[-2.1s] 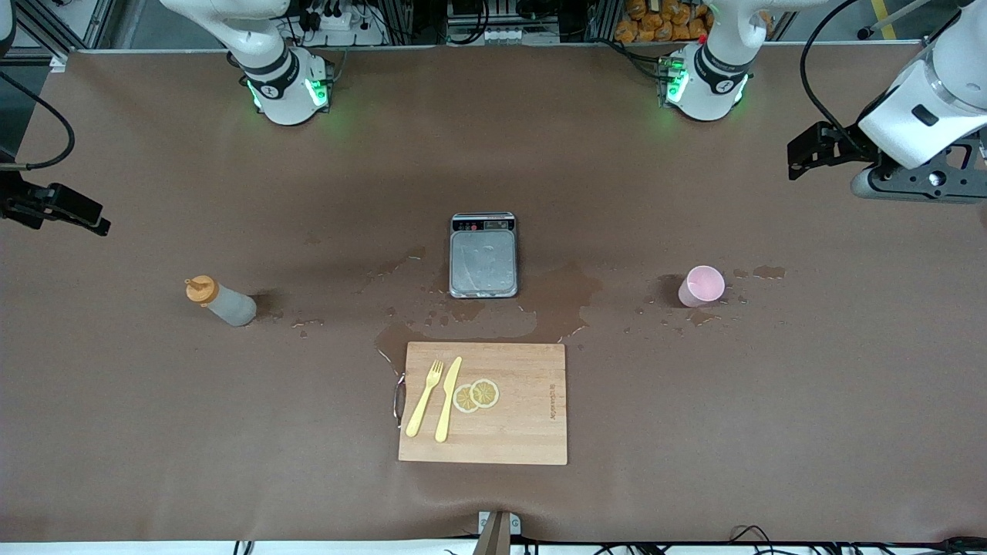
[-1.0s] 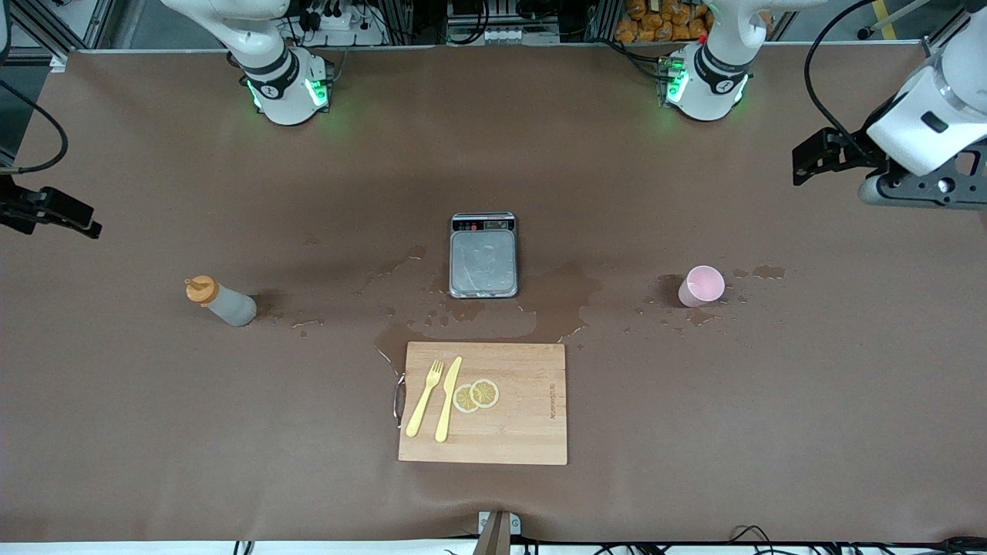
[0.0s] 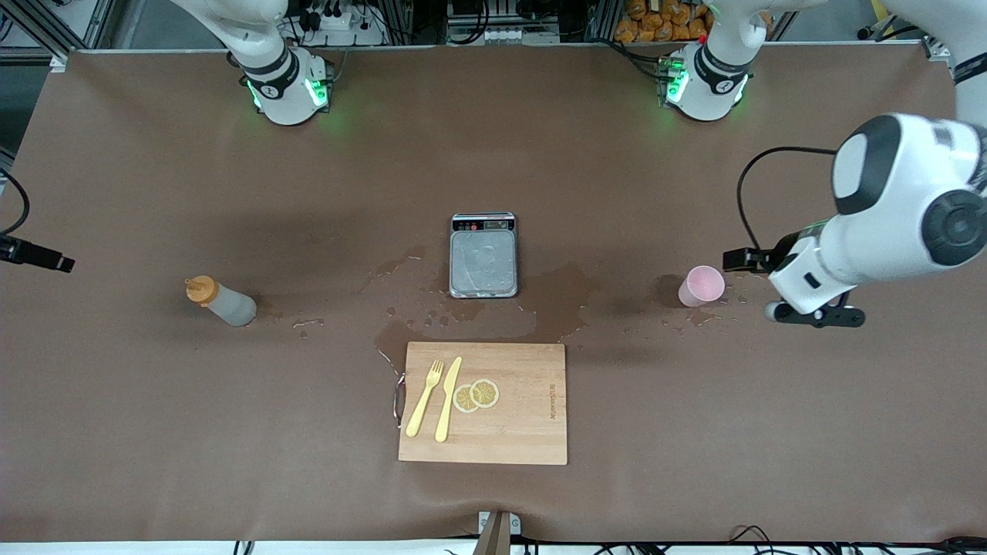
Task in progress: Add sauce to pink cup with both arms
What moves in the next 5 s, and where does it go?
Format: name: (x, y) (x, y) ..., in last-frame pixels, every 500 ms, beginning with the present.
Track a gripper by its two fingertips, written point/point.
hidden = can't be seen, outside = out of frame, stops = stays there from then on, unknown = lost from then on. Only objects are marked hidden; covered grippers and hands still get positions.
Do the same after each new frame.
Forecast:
pink cup: (700, 287) (700, 287) (700, 287) (700, 287) (700, 287) (700, 287) (702, 286) (705, 286) (686, 282) (612, 269) (537, 257)
robot's left gripper: (726, 267)/(776, 270) (706, 276)/(751, 278) (697, 278)/(739, 279) (707, 273)/(747, 273) (699, 275)/(738, 275) (697, 282)/(732, 283) (708, 283)/(714, 283) (718, 289)/(719, 289) (709, 281)/(711, 281) (621, 262)/(623, 261) (542, 247)/(544, 246)
robot's right gripper: (20, 255)/(69, 267) (24, 274)/(67, 289) (43, 276)/(74, 294) (62, 269)/(86, 295) (112, 264)/(122, 295) (148, 267)/(148, 302) (167, 264)/(165, 301) (173, 270)/(169, 309) (181, 271)/(177, 311) (189, 273)/(186, 312) (199, 276)/(198, 315)

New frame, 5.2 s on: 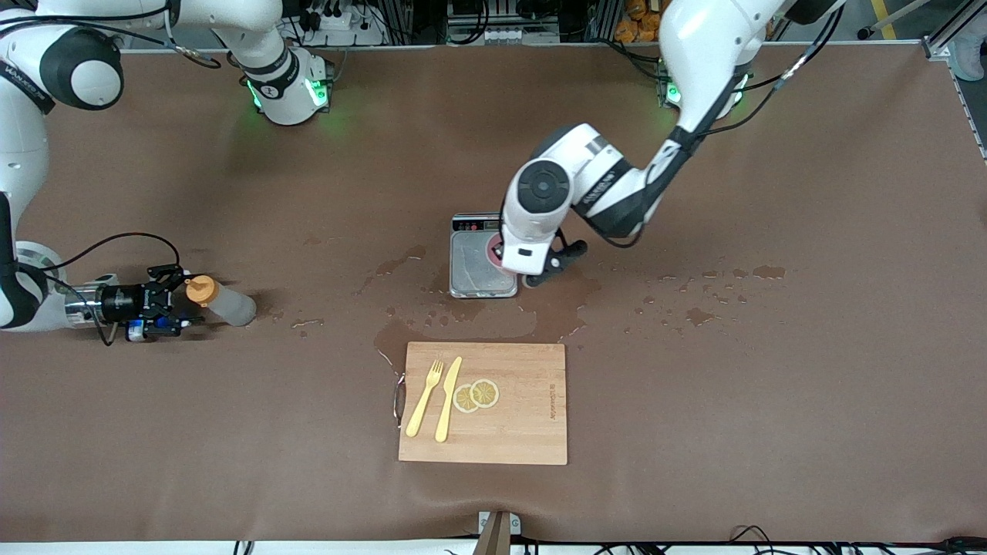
pink cup: (503, 251) (482, 251) (464, 252) stops
sauce bottle with orange cap: (220, 301) (220, 301) (220, 301) (221, 301) (224, 301) (229, 305) (234, 310) (244, 312) (263, 310) (285, 304) (316, 297)
robot's left gripper: (520, 245)/(522, 244) (479, 239)/(480, 238) (475, 245)/(478, 243) (459, 259)/(486, 242) (459, 255)/(497, 235) (520, 272)/(563, 255) (624, 291)/(670, 276) (693, 281)/(742, 270) (760, 250)/(816, 250) (767, 214)/(826, 218) (788, 196)/(850, 201)
robot's right gripper: (203, 278)/(202, 317) (214, 280)/(214, 318) (224, 283)/(225, 322) (227, 285)/(228, 323) (232, 292)/(233, 314) (234, 296)/(236, 315) (234, 303)/(236, 321) (249, 301)/(254, 321) (262, 299)/(268, 319) (280, 294)/(286, 315) (304, 289)/(309, 309)

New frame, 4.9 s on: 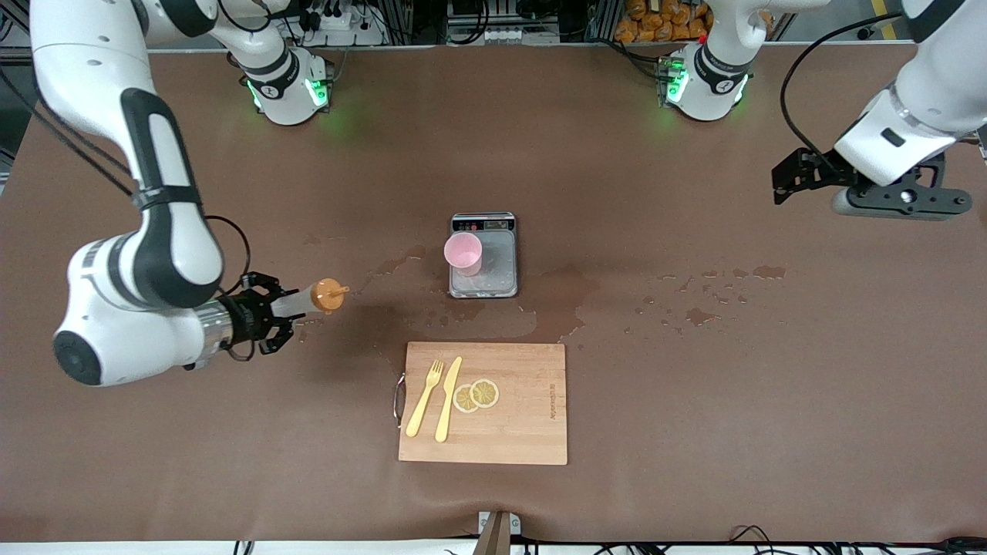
sauce bottle with orange cap: (305, 301) (348, 287) (374, 270) (379, 263) (384, 256) hidden hidden hidden hidden hidden (376, 267)
robot's left gripper: (779, 199)/(840, 204) (796, 194)/(858, 199) (798, 200)/(861, 205) (801, 202)/(865, 207) (795, 204)/(859, 210) stops
robot's right gripper: (295, 292)/(301, 313) (326, 280)/(331, 300) (344, 264)/(348, 284) (372, 244)/(375, 263) (355, 243)/(356, 263) (349, 235)/(349, 255) (354, 233)/(354, 253) (357, 235)/(356, 255) (358, 235)/(357, 256) (356, 238)/(355, 258) (355, 254)/(354, 275)

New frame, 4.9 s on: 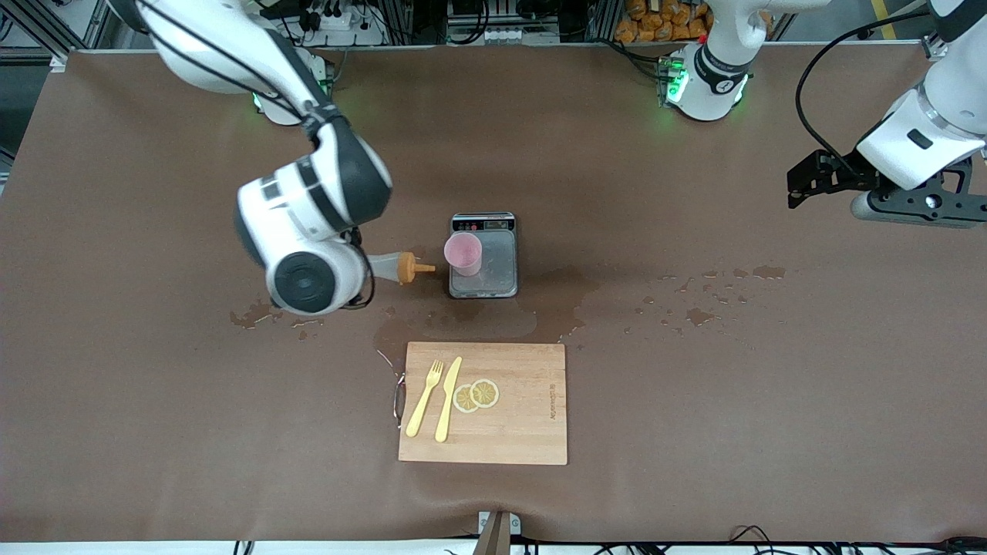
sauce bottle with orange cap: (386, 267) (304, 273) (223, 279) (172, 281) (167, 277) (184, 277) (199, 278) (205, 280) stops
robot's right gripper: (357, 252)/(356, 273) (310, 262)/(313, 285) (217, 269)/(221, 293) (179, 268)/(183, 290) (176, 268)/(179, 288) (195, 268)/(197, 286) (208, 271)/(210, 288) (213, 273)/(215, 289) (210, 267)/(213, 297) (199, 267)/(204, 303) (151, 268)/(159, 306)

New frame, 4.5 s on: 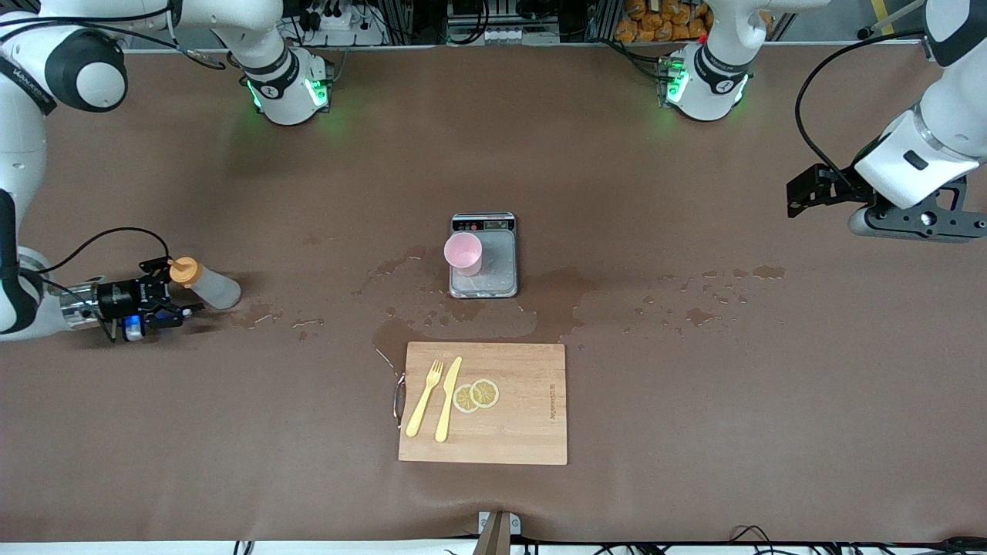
robot's right gripper: (198, 267)/(204, 303) (151, 268)/(158, 306) (140, 269)/(151, 306) (142, 263)/(157, 300) (170, 250)/(195, 286) (202, 247)/(240, 277) (164, 269)/(209, 290) (183, 256)/(227, 272) (183, 253)/(227, 264) (162, 251)/(211, 260) (143, 255)/(197, 258)

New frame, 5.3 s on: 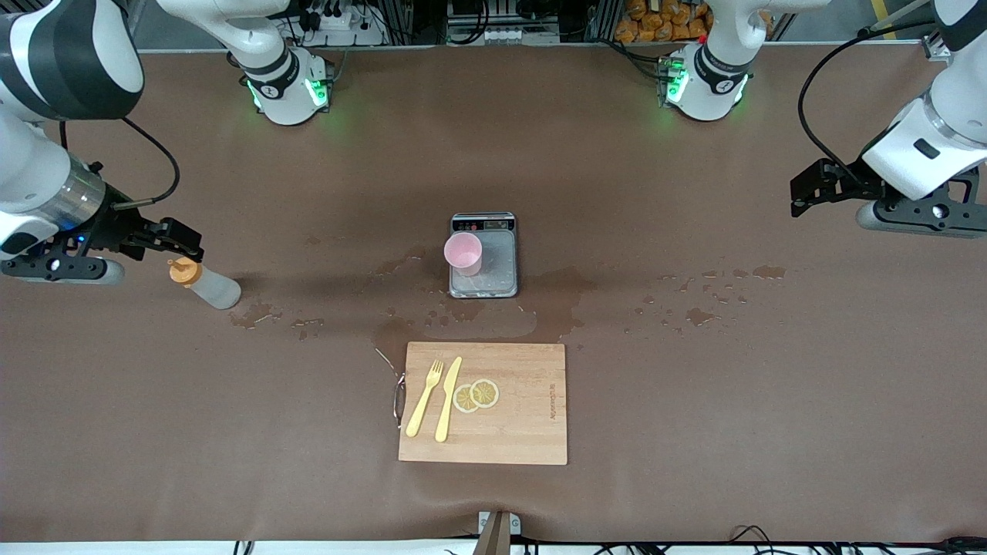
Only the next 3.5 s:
robot's right gripper: (144, 255)/(199, 257) (149, 256)/(204, 255) (123, 247)/(182, 246) (96, 244)/(160, 243) stops

